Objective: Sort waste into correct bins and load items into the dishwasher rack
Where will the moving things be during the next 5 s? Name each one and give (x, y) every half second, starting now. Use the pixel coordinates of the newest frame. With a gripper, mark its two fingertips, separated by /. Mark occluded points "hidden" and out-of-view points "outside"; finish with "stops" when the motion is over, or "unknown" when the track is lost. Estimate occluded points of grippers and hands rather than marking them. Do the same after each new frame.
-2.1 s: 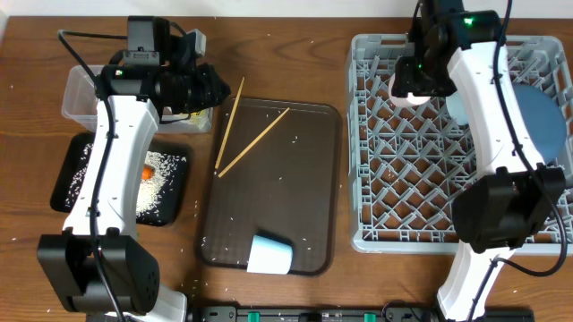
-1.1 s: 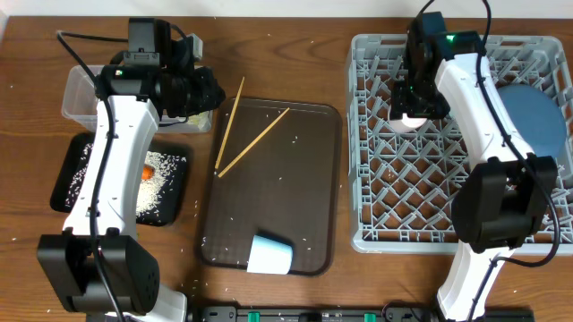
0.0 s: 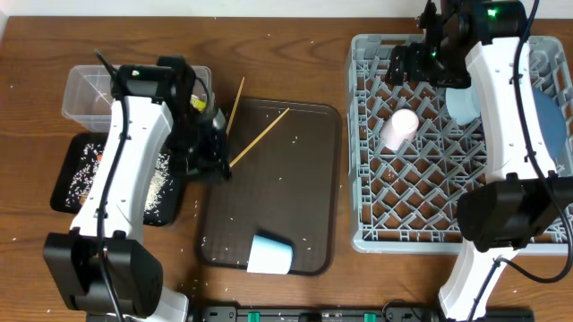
light blue cup: (270, 256) (270, 256) (270, 256) (271, 252) (274, 231) (277, 209) (278, 173) (278, 115) (270, 97) (265, 92) (263, 89)
robot's left gripper: (223, 183)/(231, 182) (229, 229)/(255, 223) (237, 246)/(260, 240) (250, 249)/(267, 246) (267, 257)/(275, 257) (281, 253)/(282, 253) (275, 159)/(276, 159) (263, 104)/(263, 105) (253, 89)/(253, 89) (246, 83)/(246, 84) (245, 80)/(246, 80)
robot's right gripper: (390, 78)/(434, 82) (389, 83)/(434, 83) (389, 87)/(434, 87) (390, 91)/(434, 91) (387, 93)/(432, 94) (377, 98)/(421, 97) (342, 79)/(375, 78) (314, 68)/(328, 54) (305, 74)/(307, 54) (276, 98)/(275, 73) (263, 102)/(263, 78)

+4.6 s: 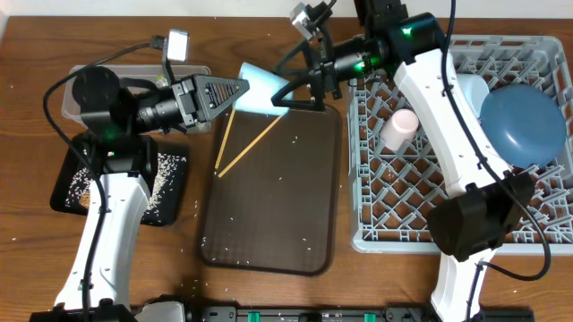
light blue cup: (263, 90) (262, 89) (261, 88) (302, 87) (382, 104) (424, 127) (433, 145) (441, 163) (430, 170) (426, 173) (426, 173)
robot's left gripper: (246, 82)/(246, 82) (245, 80)/(246, 80) (245, 79)/(245, 80) (245, 79)/(246, 80) (246, 103)/(249, 101) (215, 136)/(223, 132) (202, 138)/(211, 135) (200, 140)/(210, 137) (201, 141)/(210, 137) (206, 139)/(231, 136) (228, 129)/(256, 136)
robot's right gripper: (273, 99)/(273, 74) (259, 103)/(259, 81) (258, 102)/(258, 85) (290, 94)/(301, 84) (380, 113)/(405, 110) (413, 125)/(441, 125) (437, 150)/(464, 153) (427, 165)/(453, 169) (417, 151)/(455, 158) (402, 91)/(439, 96) (355, 92)/(393, 89)

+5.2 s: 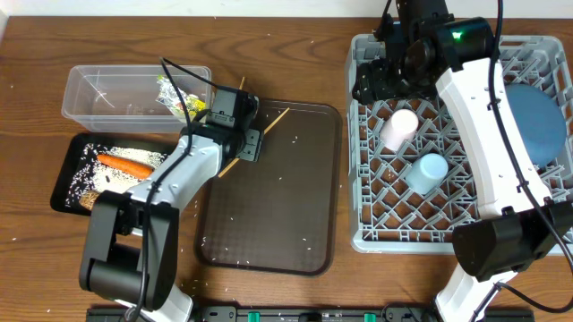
wooden chopstick: (253, 142) (253, 142) (253, 142) (253, 142) (253, 142) (253, 142) (253, 142) (269, 154) (287, 160) (295, 165) (303, 168)
robot's left gripper: (231, 137)/(256, 144) (227, 120)/(254, 127) (244, 127)/(264, 133) (238, 129)/(263, 136) (155, 105)/(193, 100) (149, 109)/(187, 102) stops
robot's right gripper: (357, 93)/(395, 90) (357, 94)/(395, 90) (357, 94)/(396, 91) (327, 91)/(360, 87) (261, 104)/(287, 102) (244, 141)/(266, 139) (253, 141)/(272, 138) (271, 148)/(278, 146) (282, 158)/(291, 155) (291, 173)/(309, 168) (300, 170)/(310, 167)

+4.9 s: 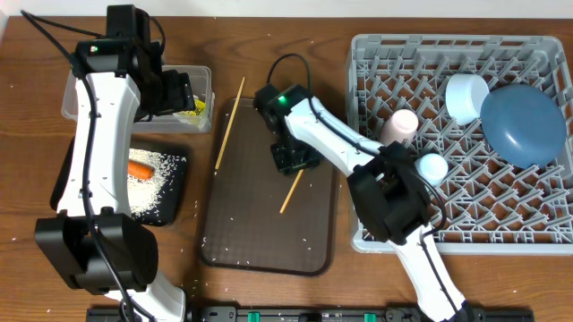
wooden chopstick: (302, 169) (308, 162) (318, 150) (346, 121) (381, 108) (369, 133) (365, 140) stops
robot's left gripper: (149, 110)/(188, 103) (149, 110)/(188, 103) (149, 109)/(187, 102) (149, 109)/(187, 102) (149, 109)/(187, 102) (149, 109)/(187, 102) (148, 109)/(188, 101) (132, 115)/(177, 105) stops
robot's right gripper: (294, 174)/(307, 170) (312, 151)/(312, 151) (314, 149)/(314, 149) (351, 100)/(351, 100) (383, 95)/(383, 95) (353, 97)/(386, 96) (271, 81)/(304, 76) (234, 102)/(260, 99) (231, 111)/(250, 112) (221, 121)/(231, 120) (228, 124)/(228, 124)

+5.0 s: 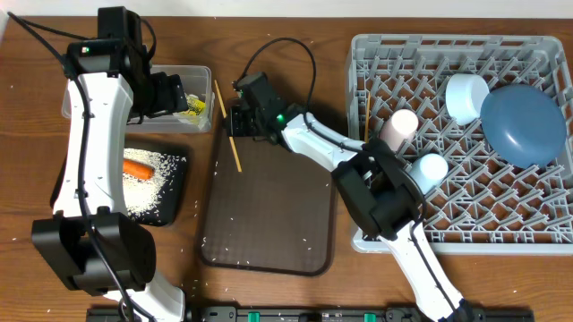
wooden chopstick: (227, 126) (286, 106) (364, 90) (366, 113) (368, 135) stops
robot's right gripper: (228, 124)/(228, 124) (287, 100)/(287, 100) (361, 89)/(361, 89) (365, 114)/(369, 114) (355, 113)/(378, 115) (359, 91)/(405, 87) (381, 103)/(434, 95) (410, 105)/(466, 99) (417, 178)/(467, 175) (411, 190)/(459, 186) (411, 190)/(459, 187)

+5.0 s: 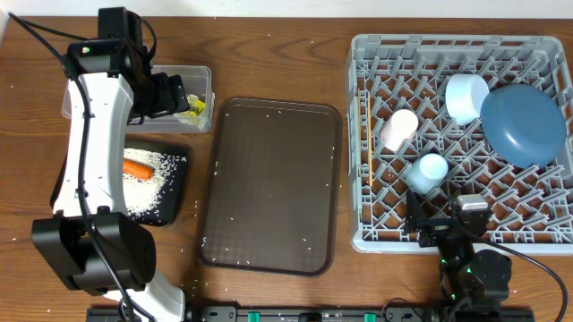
robot's left gripper: (133, 116)/(179, 106) (133, 116)/(179, 106) (132, 116)/(178, 106) (114, 93)/(165, 81) (135, 104)/(186, 98) (150, 164)/(200, 167) (152, 182)/(201, 183) stops

